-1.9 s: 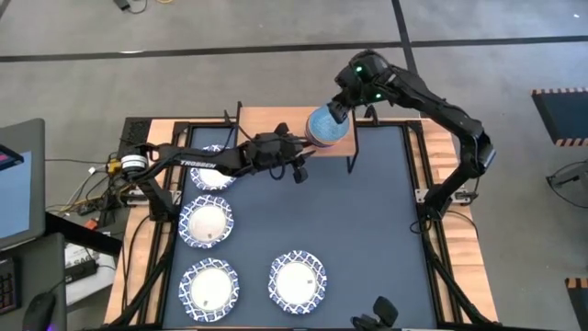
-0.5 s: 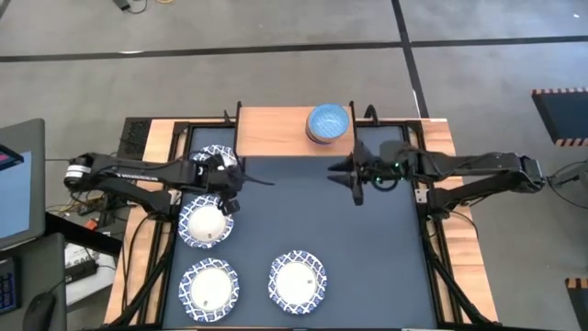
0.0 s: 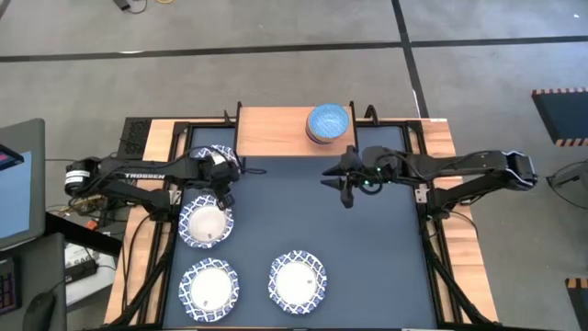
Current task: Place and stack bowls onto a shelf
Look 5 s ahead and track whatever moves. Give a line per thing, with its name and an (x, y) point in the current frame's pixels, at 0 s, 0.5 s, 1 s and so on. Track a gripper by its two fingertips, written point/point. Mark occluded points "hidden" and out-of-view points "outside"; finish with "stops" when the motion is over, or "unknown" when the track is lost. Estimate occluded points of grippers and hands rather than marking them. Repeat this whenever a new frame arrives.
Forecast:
blue-patterned white plate: (214, 167) (216, 168) (217, 156) (232, 145) (248, 134) (264, 123) stops
blue-patterned white plate: (298, 281) (298, 281) (298, 281) (298, 281) (298, 281) (298, 281) (298, 281) (298, 281) (302, 278) (290, 217) (274, 148)
robot's left gripper: (224, 182)/(227, 187) (227, 190)/(228, 190) (229, 173)/(229, 173) (255, 153)/(255, 153) (264, 142)/(264, 142) (262, 136)/(264, 145) (254, 174)/(256, 182) (266, 220)/(266, 228) (266, 221)/(266, 232) (265, 204)/(266, 215) (248, 172)/(253, 182)
robot's right gripper: (321, 183)/(322, 175) (318, 182)/(320, 175) (318, 182)/(320, 175) (318, 182)/(320, 175) (319, 182)/(320, 174) (314, 178)/(317, 171) (306, 215)/(306, 207) (305, 257)/(305, 246) (308, 263)/(308, 257) (299, 215)/(299, 215) (285, 121)/(285, 121)

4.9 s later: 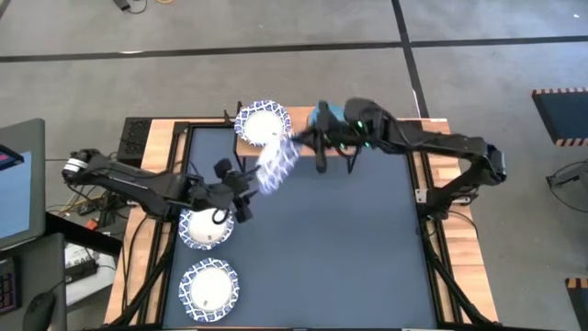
blue-patterned white plate: (277, 162) (265, 108) (264, 107) (265, 116) (264, 117) (264, 118) (264, 120) stops
robot's left gripper: (254, 180)/(258, 190) (224, 152)/(232, 160) (225, 145)/(233, 154) (225, 144)/(233, 152) (224, 131)/(234, 139) (247, 85)/(255, 92) (261, 82)/(269, 88) (257, 86)/(264, 93) (249, 167)/(251, 177) (230, 226)/(231, 235) (226, 227)/(229, 235)
robot's right gripper: (290, 140)/(290, 140) (282, 91)/(282, 90) (279, 93)/(279, 92) (280, 96)/(282, 91) (279, 86)/(284, 78) (301, 102)/(304, 92) (319, 117)/(322, 106) (330, 119)/(333, 108) (330, 147)/(332, 136) (320, 178)/(322, 166) (315, 178)/(318, 167)

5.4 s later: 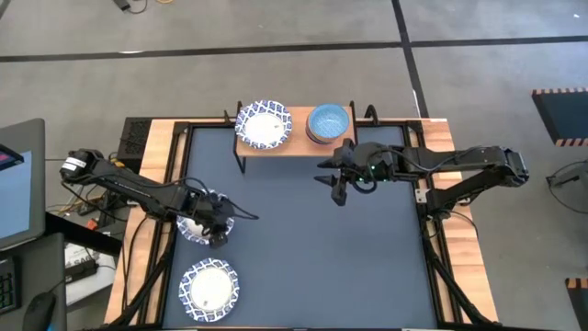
blue-patterned white plate: (205, 217) (216, 219) (216, 220) (216, 220) (216, 220) (220, 219) (241, 219) (246, 220) (250, 216) (251, 205) (249, 195)
robot's left gripper: (228, 227)/(229, 230) (245, 233)/(245, 233) (245, 212)/(245, 212) (227, 211)/(229, 215) (219, 213)/(222, 223) (226, 226)/(227, 234) (252, 220)/(252, 229) (241, 210)/(243, 218) (238, 202)/(240, 211) (233, 181)/(236, 189) (237, 185)/(238, 189)
robot's right gripper: (314, 178)/(318, 166) (308, 182)/(311, 171) (294, 193)/(297, 182) (273, 203)/(276, 193) (255, 200)/(259, 193) (258, 202)/(262, 195) (263, 205)/(267, 199) (266, 211)/(271, 205) (267, 210)/(267, 209) (273, 196)/(273, 196) (273, 199)/(273, 198)

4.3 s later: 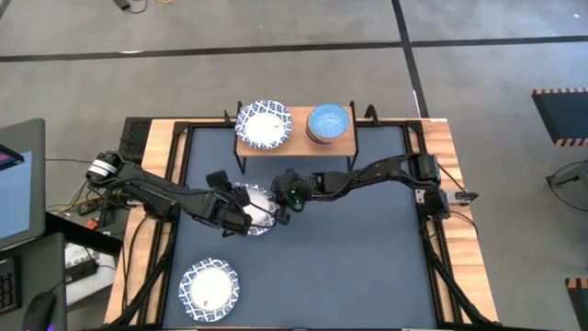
blue-patterned white plate: (252, 209) (249, 199) (247, 188) (247, 142) (255, 114) (257, 116) (260, 119) (263, 121) stops
robot's left gripper: (233, 187)/(236, 195) (236, 183)/(239, 191) (233, 176)/(233, 176) (217, 126)/(217, 126) (237, 110)/(238, 110) (235, 101)/(242, 105) (227, 100)/(236, 106) (238, 111)/(246, 117) (230, 142)/(237, 150) (229, 187)/(233, 197) (224, 219)/(226, 229)
robot's right gripper: (268, 200)/(269, 200) (273, 196)/(273, 195) (278, 194)/(280, 188) (296, 184)/(300, 174) (299, 184)/(303, 174) (303, 180)/(308, 171) (301, 180)/(305, 170) (302, 180)/(306, 171) (296, 182)/(301, 173) (285, 191)/(289, 182) (273, 216)/(276, 207)

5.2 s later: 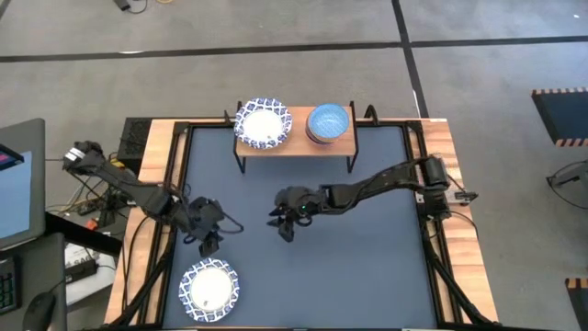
blue-patterned white plate: (209, 290) (211, 286) (215, 284) (218, 286) (220, 286) (223, 280) (225, 280) (229, 278) (236, 263) (239, 229) (260, 110)
robot's left gripper: (220, 230)/(223, 240) (214, 262)/(216, 272) (224, 264)/(227, 274) (229, 269)/(232, 277) (232, 274)/(234, 279) (246, 265)/(248, 270) (245, 267)/(246, 272) (246, 266)/(247, 271) (250, 260)/(250, 266) (238, 213)/(241, 219) (222, 166)/(226, 171)
robot's right gripper: (267, 225)/(269, 216) (251, 253)/(251, 244) (244, 267)/(246, 259) (247, 272)/(248, 263) (247, 271)/(248, 263) (248, 271)/(249, 263) (250, 268)/(251, 260) (249, 257)/(251, 249) (251, 257)/(252, 253) (254, 210)/(254, 210) (282, 102)/(283, 101)

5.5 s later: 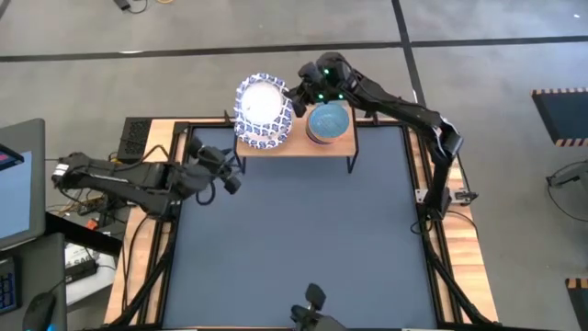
blue-patterned white plate: (263, 105) (264, 113) (264, 121) stops
robot's left gripper: (233, 149)/(238, 153) (240, 134)/(244, 139) (267, 117)/(270, 122) (262, 118)/(265, 122) (269, 157)/(271, 162) (250, 182)/(250, 183) (242, 191)/(242, 191) (237, 198)/(237, 198) (238, 199)/(238, 199) (238, 194)/(238, 194) (233, 196)/(233, 196)
robot's right gripper: (284, 94)/(285, 93) (279, 105)/(284, 99) (302, 108)/(308, 98) (334, 143)/(339, 131) (353, 186)/(354, 174) (360, 198)/(360, 196) (370, 192)/(370, 192) (368, 196)/(368, 196) (367, 190)/(367, 190) (367, 183)/(367, 183) (367, 190)/(367, 189)

